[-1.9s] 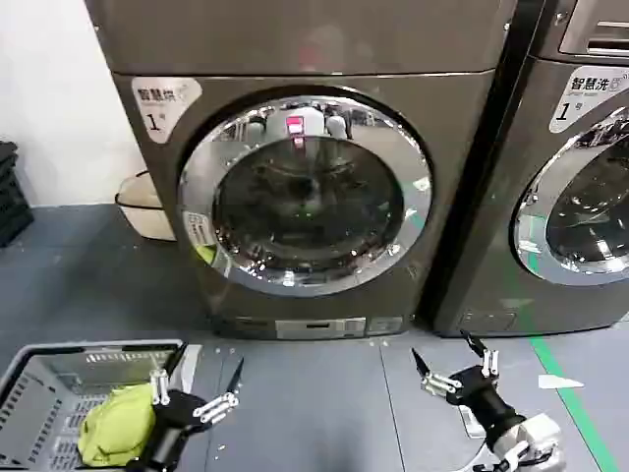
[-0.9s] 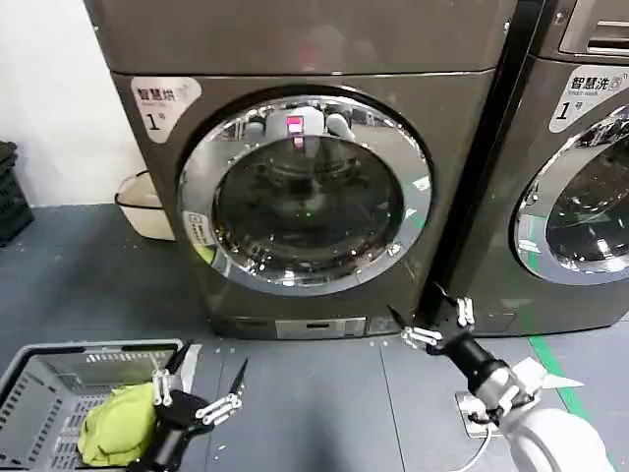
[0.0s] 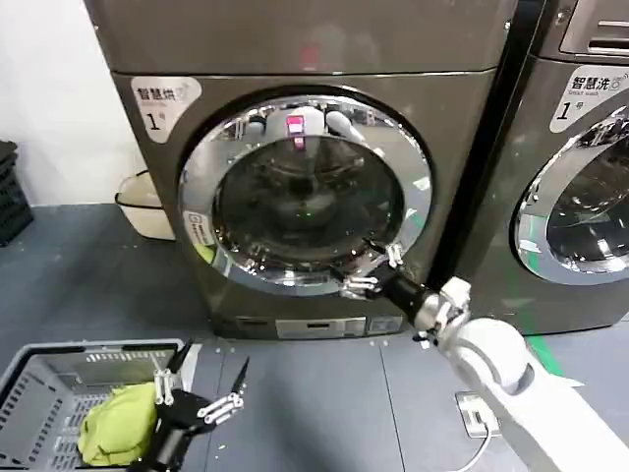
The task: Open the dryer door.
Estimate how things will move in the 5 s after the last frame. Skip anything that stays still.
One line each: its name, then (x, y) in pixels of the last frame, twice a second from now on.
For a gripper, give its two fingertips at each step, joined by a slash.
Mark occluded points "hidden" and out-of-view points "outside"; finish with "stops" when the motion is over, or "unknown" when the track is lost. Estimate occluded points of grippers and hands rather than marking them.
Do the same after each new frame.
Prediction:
round chrome and glass dryer door: (306, 196) (306, 196) (306, 196) (306, 196) (306, 196) (306, 196) (306, 196) (305, 196) (297, 202) (297, 212) (303, 225)
left gripper: (193, 339)/(250, 356) (193, 339)/(250, 356) (194, 339)/(250, 355) (195, 340)/(251, 356) (195, 339)/(251, 355) (193, 339)/(250, 354) (191, 339)/(249, 353) (188, 340)/(248, 351) (175, 338)/(236, 346) (147, 335)/(206, 342) (99, 323)/(157, 335)
right gripper: (327, 266)/(364, 238) (293, 250)/(333, 224) (273, 247)/(310, 219) (252, 252)/(288, 221) (226, 262)/(262, 230) (202, 259)/(238, 227) (179, 254)/(214, 221) (167, 260)/(203, 225) (162, 283)/(199, 242) (169, 314)/(204, 263) (187, 345)/(217, 286)

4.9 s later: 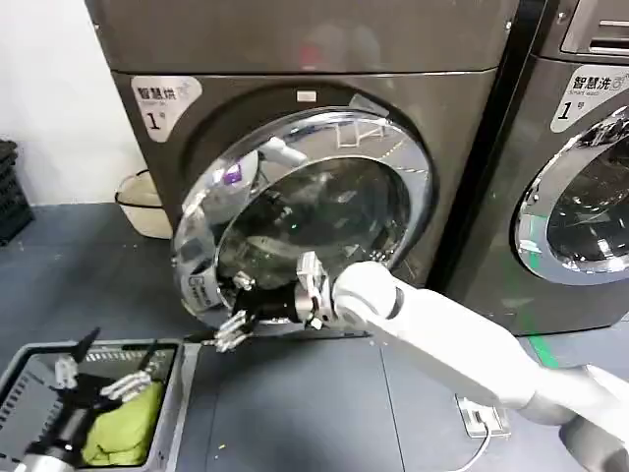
round chrome and glass dryer door: (303, 222) (306, 234) (310, 247) (315, 252) (334, 275) (381, 297) (430, 312) (467, 316) (502, 314) (534, 288) (544, 248)
left gripper: (99, 327)/(157, 339) (98, 303)/(155, 317) (112, 277)/(166, 294) (172, 258)/(208, 305) (224, 256)/(263, 314) (277, 256)/(310, 314) (330, 256)/(357, 311) (374, 256)/(400, 308) (406, 247)/(428, 304) (433, 237)/(461, 289) (447, 235)/(484, 277)
right gripper: (184, 338)/(214, 282) (200, 369)/(226, 304) (224, 393)/(242, 322) (300, 348)/(323, 290) (419, 322)/(449, 271) outside outside outside outside outside outside

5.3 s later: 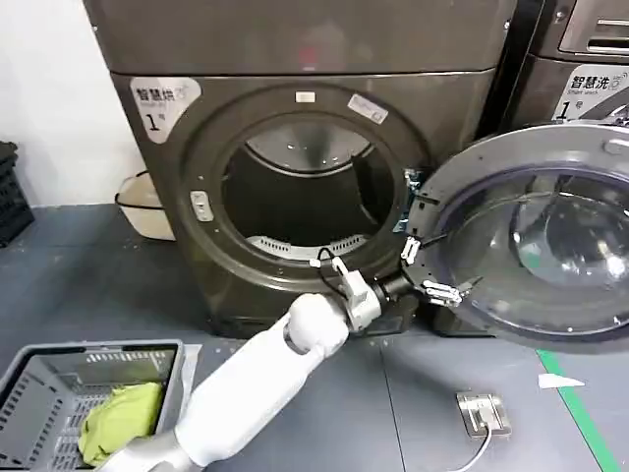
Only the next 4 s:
round chrome and glass dryer door: (543, 239) (546, 254) (548, 264) stops
left gripper: (449, 234)/(484, 277) (423, 244)/(460, 286) (362, 260)/(400, 304) (244, 286)/(288, 320) (152, 317)/(202, 320) (103, 351)/(153, 337) (71, 374)/(121, 348) (64, 381)/(113, 351) (59, 387)/(106, 354)

